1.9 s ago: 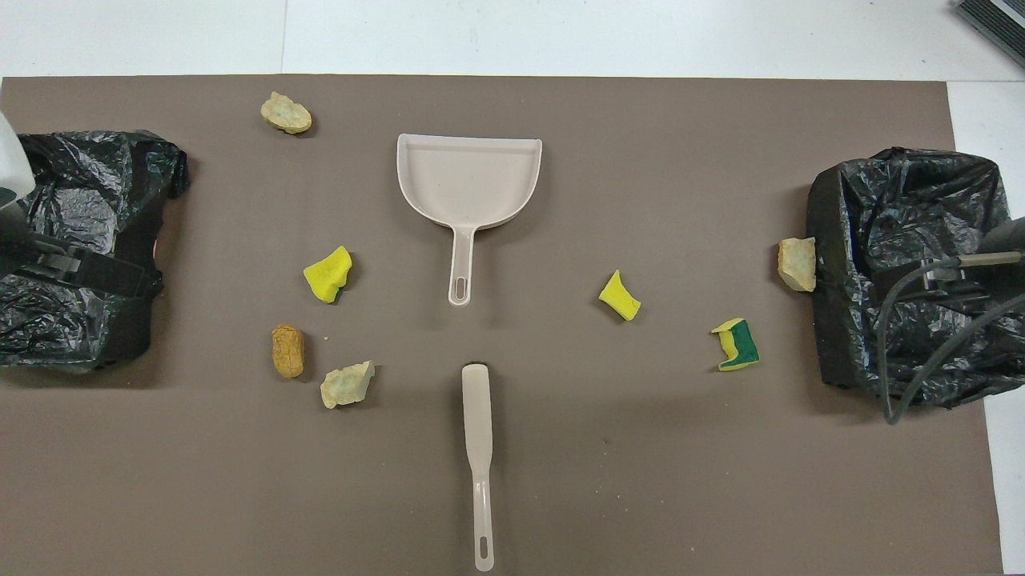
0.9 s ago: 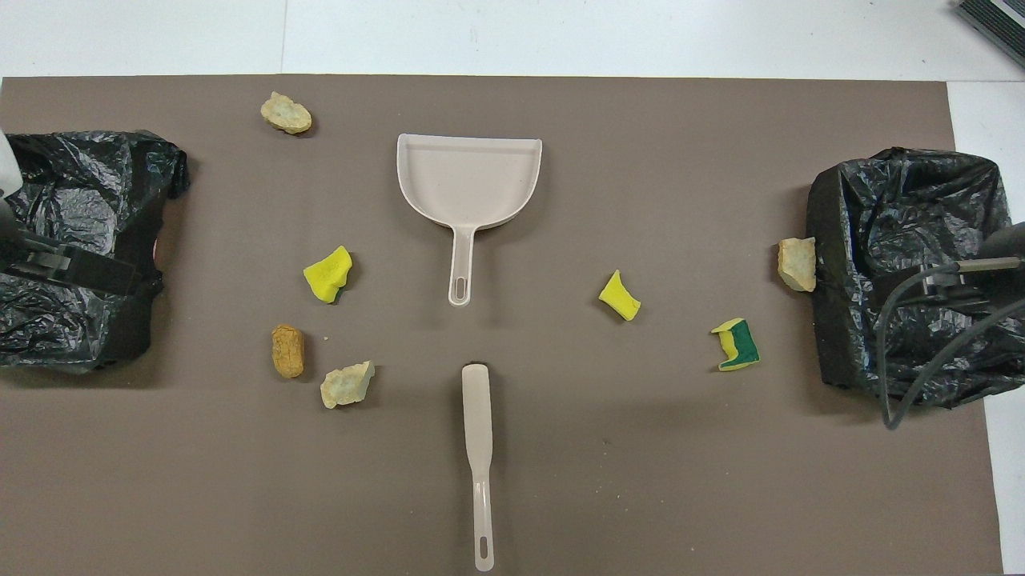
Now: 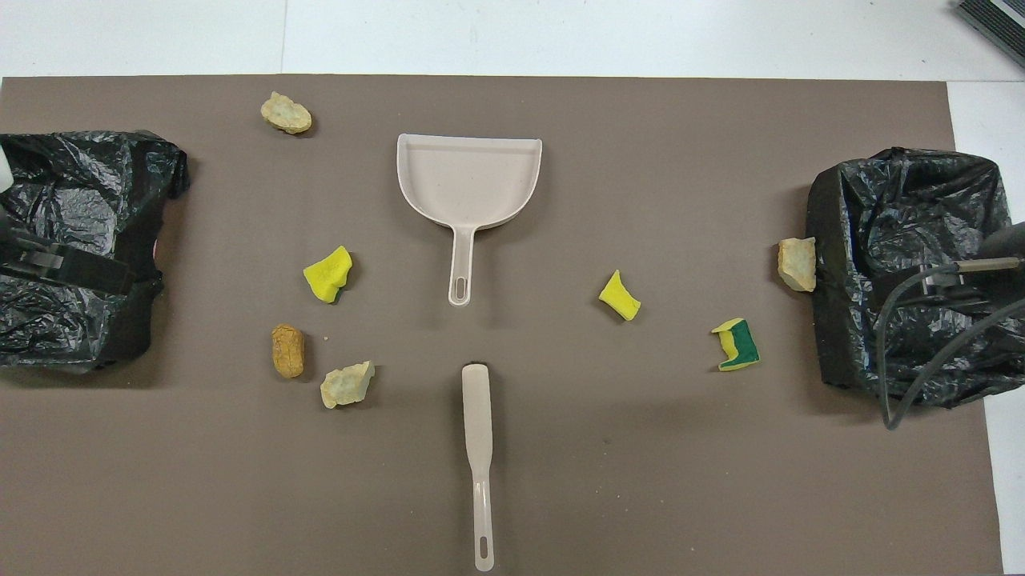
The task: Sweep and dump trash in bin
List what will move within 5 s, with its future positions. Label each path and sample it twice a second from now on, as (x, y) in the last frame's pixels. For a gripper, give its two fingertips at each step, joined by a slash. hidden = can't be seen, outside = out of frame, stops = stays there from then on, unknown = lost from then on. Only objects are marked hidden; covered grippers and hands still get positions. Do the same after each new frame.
beige hand brush: (477, 461) (477, 461) (477, 461) (477, 461) (477, 461) (477, 461) (477, 461) (477, 461) (477, 461) (476, 459) (455, 444)
robot's left gripper: (122, 282)/(31, 262) (122, 282)/(31, 262) (127, 282)/(36, 262) (236, 311)/(155, 283) (364, 372)/(287, 349) (437, 421)/(365, 403) (490, 471)/(425, 455) (518, 503)/(456, 492) (510, 511)/(451, 503) (499, 520)/(460, 518) (468, 489)/(450, 488)
robot's right gripper: (960, 299)/(874, 302) (960, 299)/(875, 302) (960, 299)/(875, 302) (940, 301)/(855, 306) (857, 297)/(780, 309) (722, 265)/(650, 274) (592, 260)/(527, 251) (510, 257)/(450, 247) (489, 268)/(443, 263) (481, 265)/(461, 264) (506, 261)/(486, 265)

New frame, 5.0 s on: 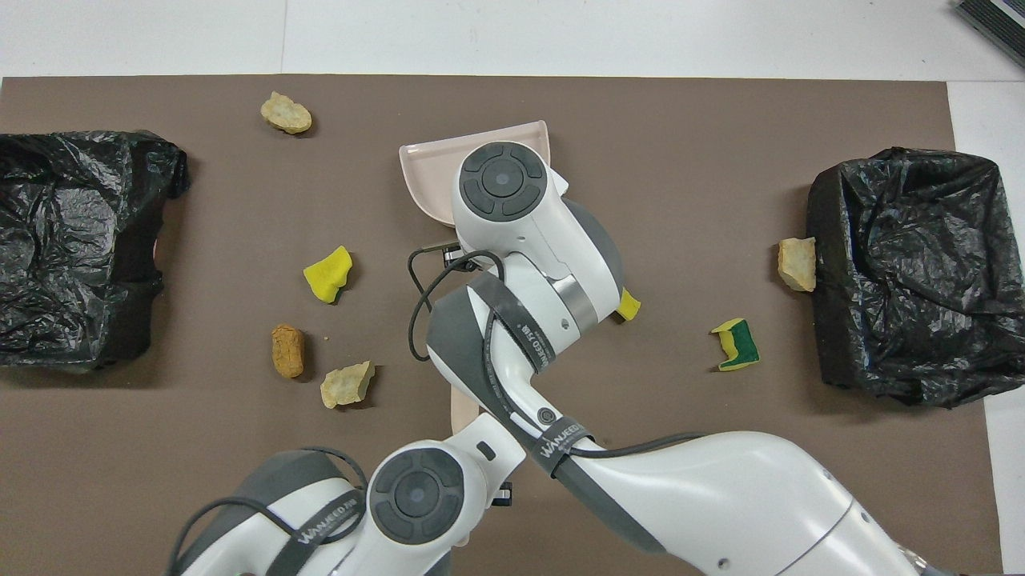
beige dustpan: (481, 198) (518, 217) (534, 261) (545, 310) (546, 329) (539, 327) (523, 325) (514, 325) stops
beige hand brush: (464, 448) (349, 403) (297, 416) (258, 441) (275, 444) (329, 425) (393, 404) (455, 397) (445, 372) (399, 340) (336, 315)
brown nugget: (288, 350) (288, 350) (288, 350) (288, 350) (288, 350) (316, 330) (342, 308) (351, 301) stops
pale yellowish food chunk: (348, 384) (348, 384) (348, 384) (348, 384) (348, 384) (363, 370) (410, 345) (467, 323) (485, 318) (480, 320) (475, 320)
robot's left gripper: (473, 493)/(455, 492) (366, 455)/(346, 458) (286, 453)/(266, 460) (269, 490)/(250, 498) (300, 490)/(282, 499) (363, 466)/(347, 476) (423, 440)/(408, 448) (482, 450)/(466, 454) (474, 430)/(457, 433) (392, 379)/(374, 382) (257, 339)/(239, 339)
robot's right gripper: (504, 261)/(483, 264) (582, 262)/(565, 274) (630, 289)/(621, 308) (632, 307)/(630, 328) (631, 320)/(630, 341) (617, 313)/(616, 334) (604, 306)/(605, 326) (596, 305)/(597, 325) stops

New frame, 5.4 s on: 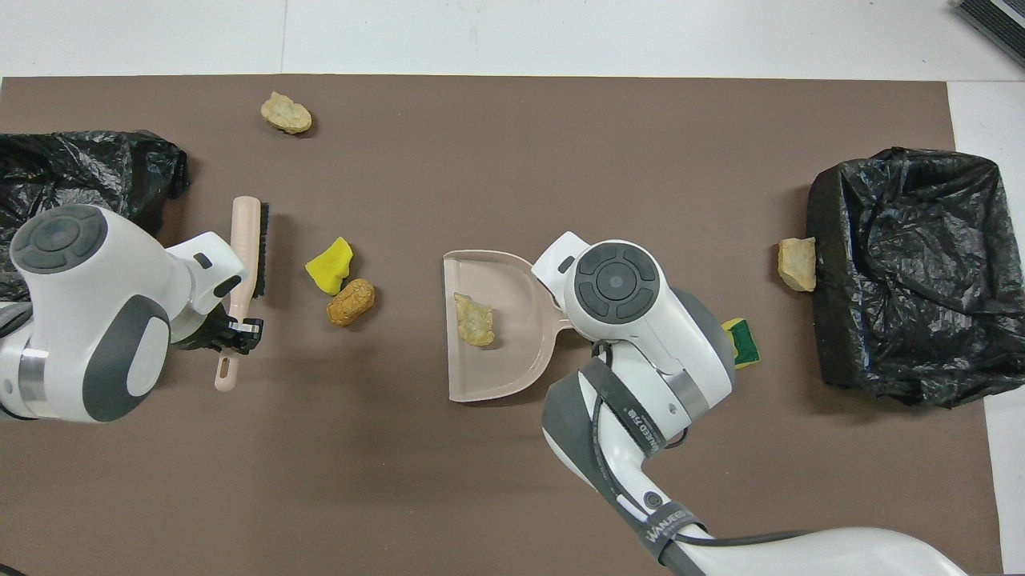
beige hand brush: (240, 288) (318, 328) (414, 374) (443, 367) (433, 345) (320, 243) (249, 180) (225, 134) (240, 146) (270, 199) (305, 252)
yellow sponge scrap: (330, 266) (384, 287) (458, 312) (495, 313) (490, 306) (491, 306) (493, 308) (498, 318) stops
brown nugget: (351, 301) (395, 328) (456, 362) (497, 376) (498, 376) (498, 376) (499, 379) (503, 390) stops
pale yellowish food chunk: (474, 320) (475, 320) (488, 323) (520, 328) (512, 323) (513, 323) (515, 326) (519, 336) stops
tan bread piece: (287, 114) (287, 114) (287, 114) (287, 114) (287, 114) (287, 114) (287, 114) (288, 114) (302, 126) (338, 151) (368, 170)
robot's left gripper: (258, 359)/(241, 358) (343, 402)/(327, 399) (444, 438)/(427, 435) (445, 406)/(427, 405) (375, 335)/(357, 335) (260, 263)/(242, 260) (220, 204)/(201, 200) (222, 188)/(206, 183) (222, 205)/(209, 195) (250, 275)/(238, 264) (271, 310)/(260, 298)

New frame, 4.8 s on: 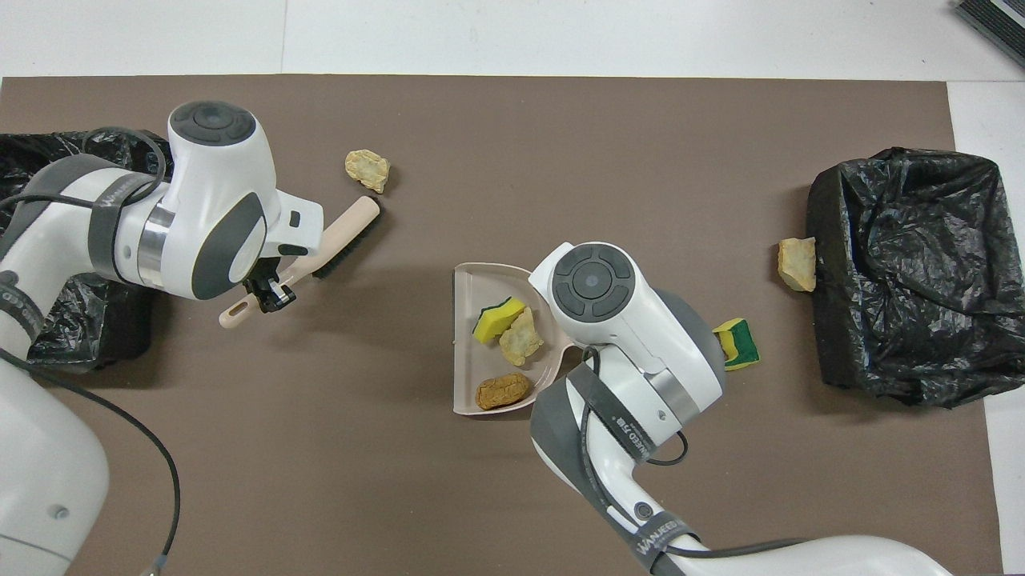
beige dustpan: (522, 338) (522, 338) (522, 338) (522, 338) (522, 338) (522, 338) (522, 338) (522, 338) (524, 338) (543, 328) (553, 321)
beige hand brush: (304, 259) (307, 241) (305, 185) (302, 150) (306, 156) (312, 195) (332, 265) (384, 325) (431, 355) (480, 354) (442, 360)
yellow sponge scrap: (498, 318) (498, 318) (498, 318) (498, 318) (498, 318) (498, 318) (497, 318) (493, 316) (500, 313) (538, 301) (552, 293)
brown nugget: (503, 390) (503, 390) (503, 390) (503, 390) (503, 390) (503, 390) (503, 390) (503, 390) (504, 390) (518, 380) (532, 373)
pale yellowish food chunk: (519, 336) (519, 336) (519, 336) (519, 336) (519, 336) (519, 336) (519, 336) (519, 336) (522, 336) (548, 333) (561, 325)
tan bread piece: (368, 170) (368, 170) (368, 170) (368, 170) (370, 172) (379, 195) (403, 260) (438, 311) (466, 331) (503, 328) (514, 324)
robot's left gripper: (275, 316)/(264, 305) (263, 280)/(252, 267) (264, 196)/(253, 182) (255, 180)/(245, 166) (262, 192)/(254, 177) (263, 239)/(256, 224) (300, 336)/(293, 322) (382, 397)/(368, 389) (428, 407)/(411, 407) (496, 412)/(478, 413) (453, 422)/(434, 426)
robot's right gripper: (604, 324)/(605, 344) (604, 324)/(605, 344) (604, 324)/(605, 344) (604, 324)/(605, 344) (604, 324)/(605, 344) (604, 324)/(605, 344) (604, 324)/(605, 344) (605, 324)/(605, 344) (606, 324)/(606, 344) (620, 317)/(619, 337) (643, 303)/(644, 323)

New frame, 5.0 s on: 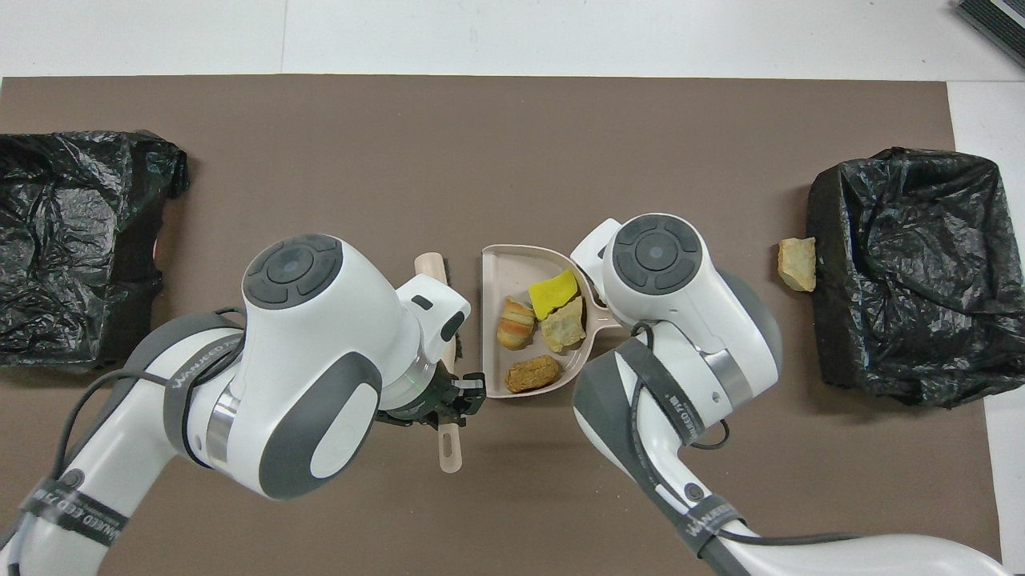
beige dustpan: (554, 320) (577, 312) (693, 276) (873, 275) (948, 268) (997, 262) (998, 253) (998, 253) (999, 253) (958, 241) (881, 221)
beige hand brush: (439, 360) (428, 391) (465, 486) (467, 499) stops
yellow sponge scrap: (553, 293) (579, 282) (693, 244) (868, 242) (951, 233) (986, 230) (921, 236) (927, 258) (927, 258) hidden hidden
brown nugget: (533, 373) (561, 368) (680, 338) (853, 340) (933, 332) (969, 333) (893, 340) (892, 347) (892, 347) (892, 347) hidden
pale yellowish food chunk: (562, 325) (590, 316) (709, 279) (887, 278) (968, 271) (997, 276) (928, 288) (940, 290) (940, 290) hidden hidden
tan bread piece: (514, 323) (540, 315) (650, 281) (822, 280) (906, 273) (948, 273) (880, 277) (881, 277) (881, 277) hidden hidden
robot's left gripper: (451, 425)/(431, 429) (460, 513)/(442, 515) (480, 560)/(463, 562) (478, 563)/(460, 563) (501, 554)/(455, 557) (510, 430)/(446, 425) (440, 316)/(375, 307) (301, 266)/(224, 250) (222, 287)/(133, 267) (202, 292)/(114, 273) (179, 290)/(93, 268)
robot's right gripper: (647, 301)/(647, 321) (736, 271)/(739, 292) (866, 246)/(870, 270) outside outside outside outside outside outside outside (906, 243)/(895, 265)

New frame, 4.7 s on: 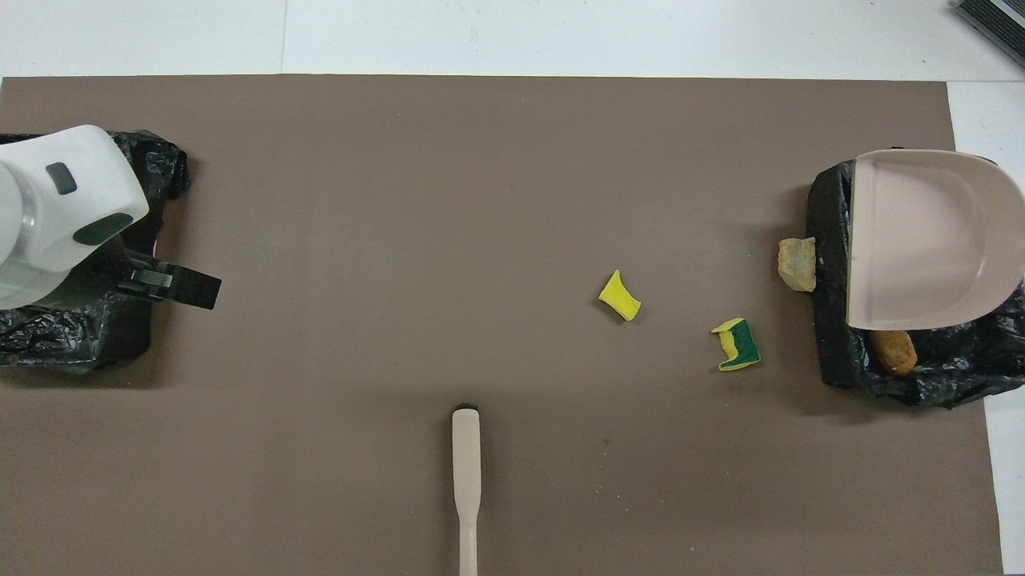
beige dustpan: (946, 238) (823, 205) (698, 195) (577, 229) (492, 257) (478, 252) stops
robot's left gripper: (185, 291)/(99, 269) (174, 289)/(87, 268) (173, 288)/(86, 268) (172, 288)/(86, 268) (172, 288)/(86, 268) (172, 288)/(86, 268) (172, 288)/(85, 268) (172, 288)/(85, 268) (174, 289)/(87, 269) (280, 274)/(199, 252) (424, 283)/(353, 266)
robot's right gripper: (1003, 236)/(998, 260) (839, 251)/(822, 269) (674, 298)/(652, 304) (564, 324)/(542, 326) (496, 320)/(476, 320) (489, 313)/(463, 311) (488, 346)/(438, 341) (494, 434)/(432, 431) (490, 519)/(428, 516) (503, 561)/(445, 559) (483, 560)/(466, 559)

